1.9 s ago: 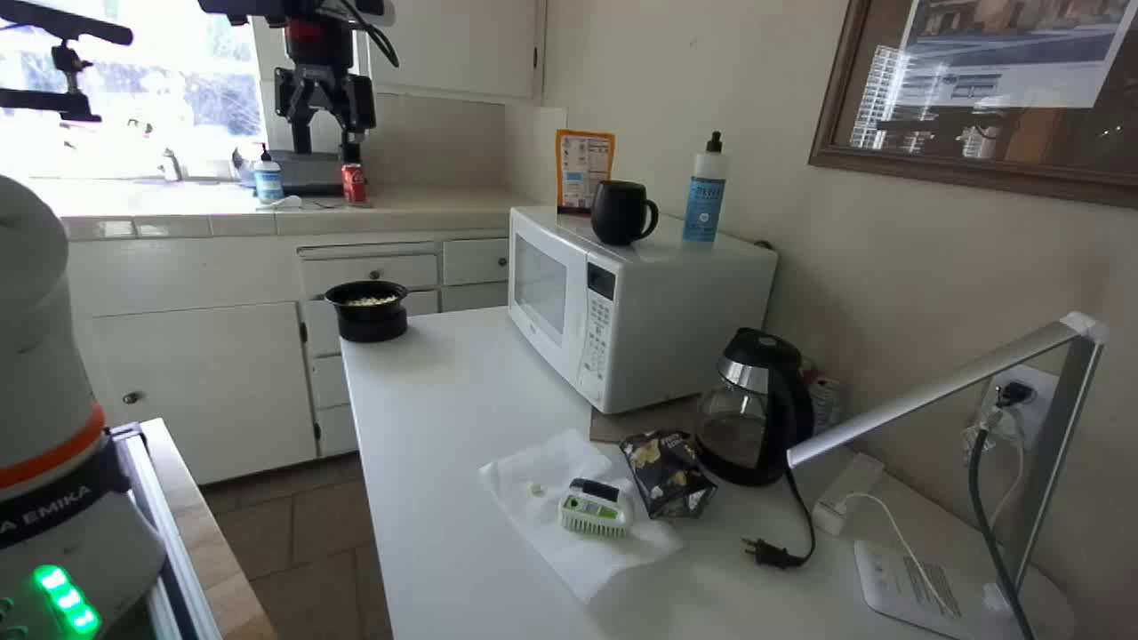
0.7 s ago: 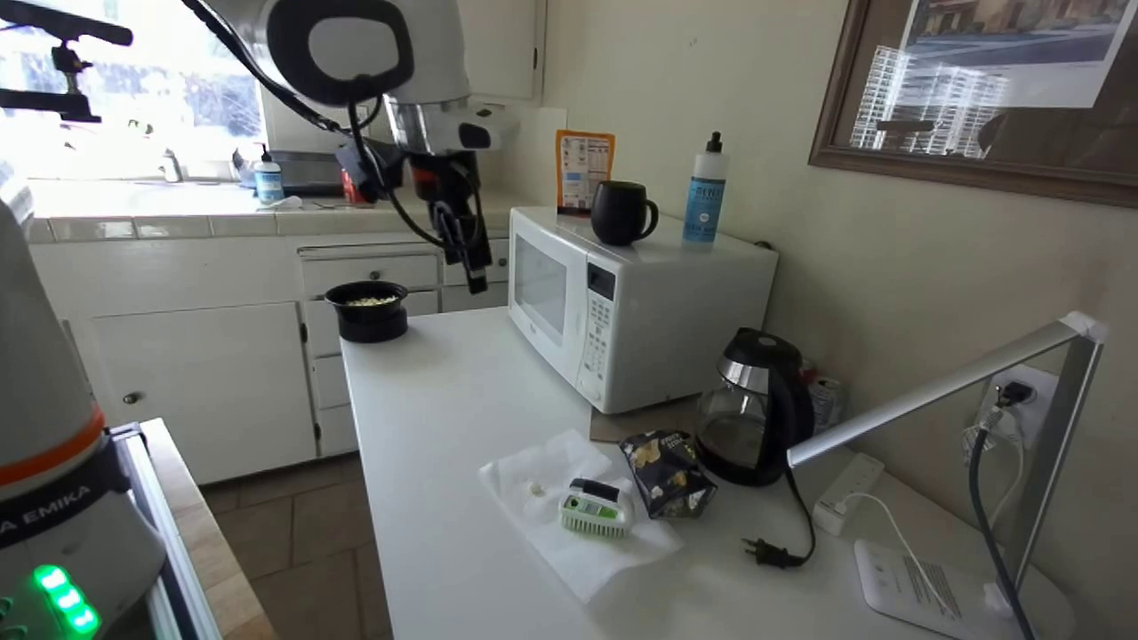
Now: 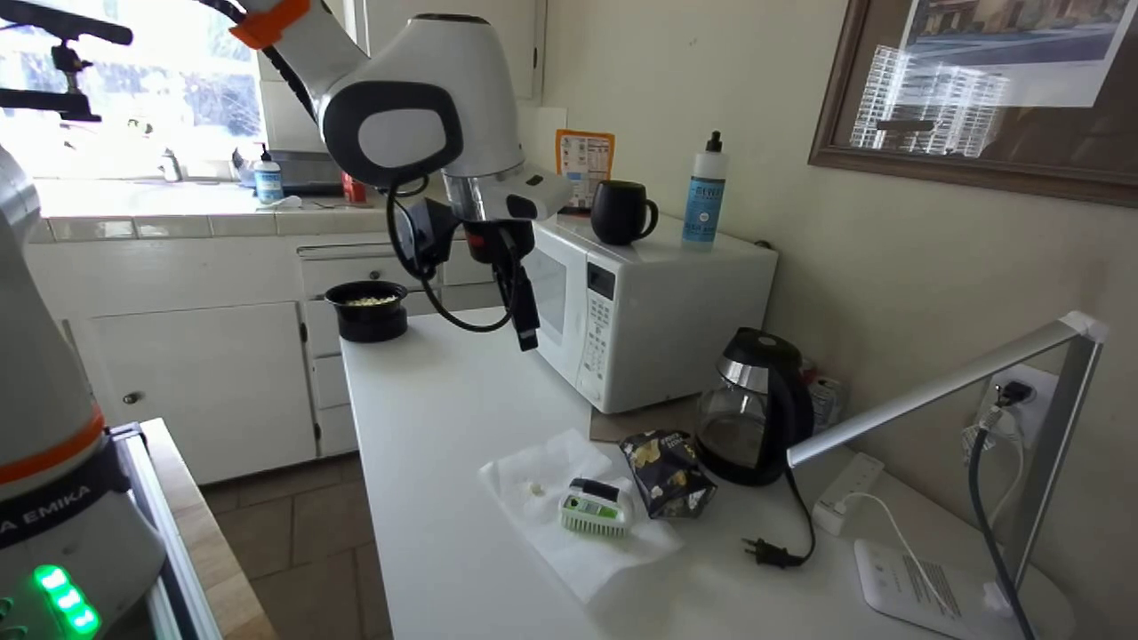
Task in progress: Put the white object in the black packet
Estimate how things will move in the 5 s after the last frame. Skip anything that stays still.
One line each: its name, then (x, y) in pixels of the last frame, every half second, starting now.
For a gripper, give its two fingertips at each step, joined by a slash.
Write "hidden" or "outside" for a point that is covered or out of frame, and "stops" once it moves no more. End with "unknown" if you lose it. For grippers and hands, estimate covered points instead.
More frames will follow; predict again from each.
gripper: (530, 346)/(513, 311) (527, 368)/(511, 332) (510, 443)/(499, 403) (514, 481)/(505, 439) (519, 488)/(511, 446) (529, 496)/(522, 458) (530, 496)/(525, 470) (531, 493)/(527, 472) stops

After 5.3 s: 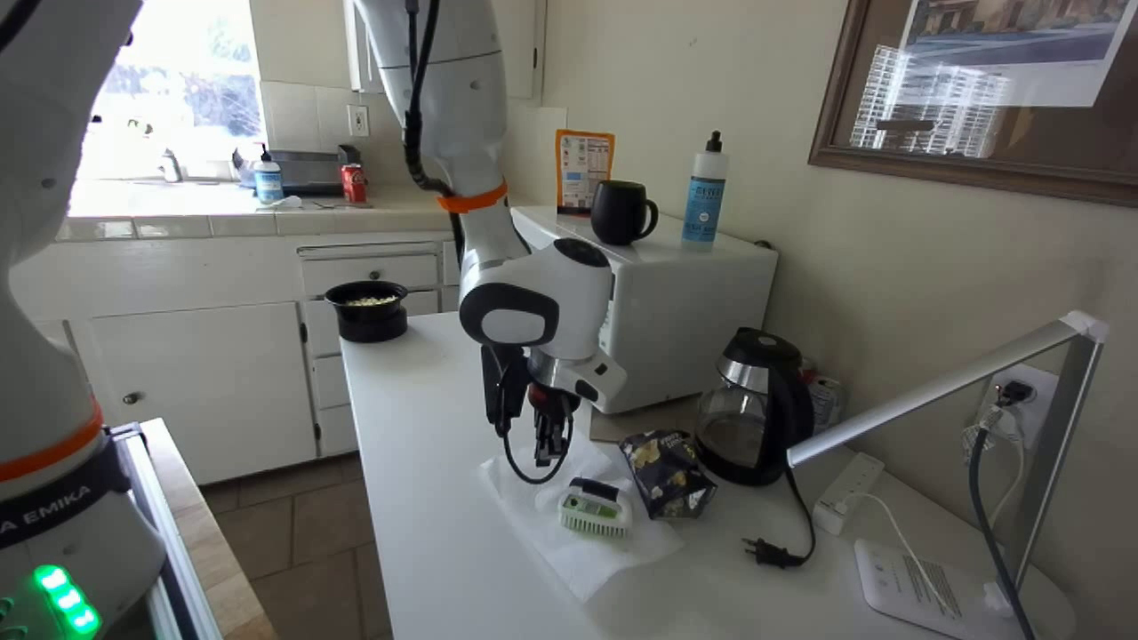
small white piece: (542, 460) (580, 416) hidden hidden hidden hidden hidden hidden hidden hidden hidden
gripper: (542, 464)/(541, 458) (603, 421)/(603, 415) (648, 470)/(651, 463) (662, 494)/(667, 487) (670, 493)/(675, 487) (681, 508)/(686, 503) (685, 507)/(691, 502) (681, 497)/(687, 493) (672, 490)/(678, 487) (662, 486)/(668, 483) (659, 482)/(672, 477)

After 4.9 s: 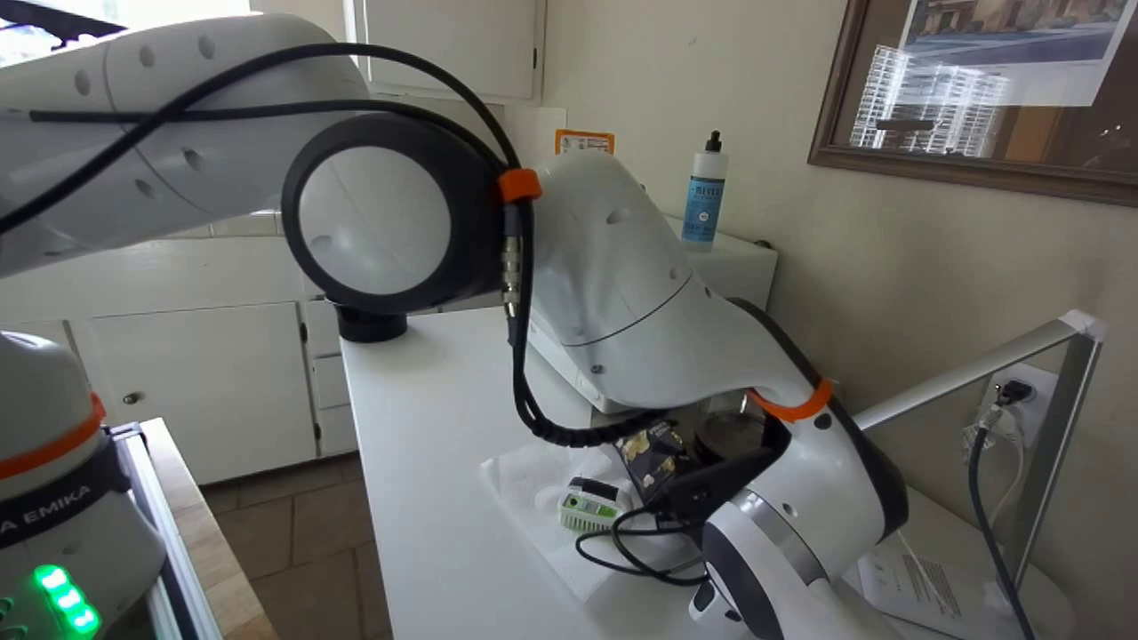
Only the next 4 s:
gripper: (663, 481)/(670, 479) (652, 487)/(687, 473) (663, 481)/(682, 474) (675, 479)/(676, 479) (689, 487)/(689, 487) (648, 478)/(648, 478) (599, 433)/(599, 432) (540, 412)/(543, 393) (535, 387)/(515, 346)

